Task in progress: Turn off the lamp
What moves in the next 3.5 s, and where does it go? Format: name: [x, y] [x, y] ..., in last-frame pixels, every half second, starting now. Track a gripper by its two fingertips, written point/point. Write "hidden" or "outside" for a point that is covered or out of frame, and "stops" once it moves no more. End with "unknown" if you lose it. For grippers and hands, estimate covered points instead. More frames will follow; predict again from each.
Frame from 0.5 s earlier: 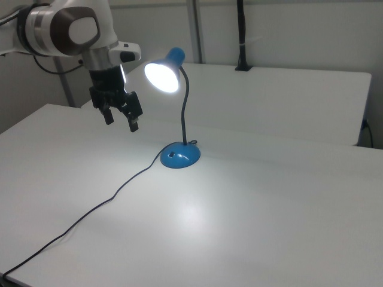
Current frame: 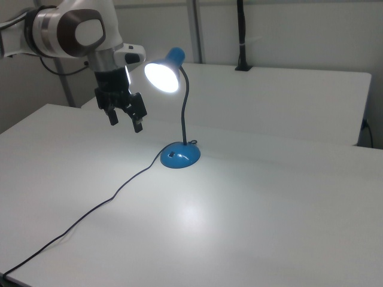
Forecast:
black robot gripper: [138, 131]/[115, 124] [151, 137]/[135, 131] [164, 143]/[155, 139] [173, 148]/[170, 145] [172, 151]/[169, 148] [171, 153]/[168, 151] [168, 156]/[165, 154] [160, 158]/[157, 156]

